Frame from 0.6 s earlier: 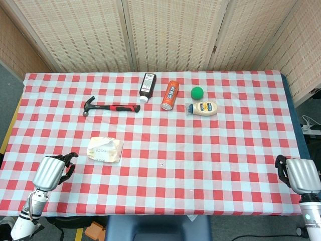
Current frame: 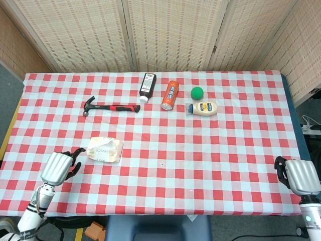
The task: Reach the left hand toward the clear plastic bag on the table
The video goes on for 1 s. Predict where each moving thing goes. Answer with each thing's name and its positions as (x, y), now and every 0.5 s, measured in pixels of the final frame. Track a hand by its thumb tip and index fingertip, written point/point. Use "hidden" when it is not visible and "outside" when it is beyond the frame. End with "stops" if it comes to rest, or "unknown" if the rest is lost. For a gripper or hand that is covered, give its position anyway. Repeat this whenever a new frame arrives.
left robot hand: (80, 163)/(85, 150) (96, 151)/(101, 137) (94, 151)/(96, 142)

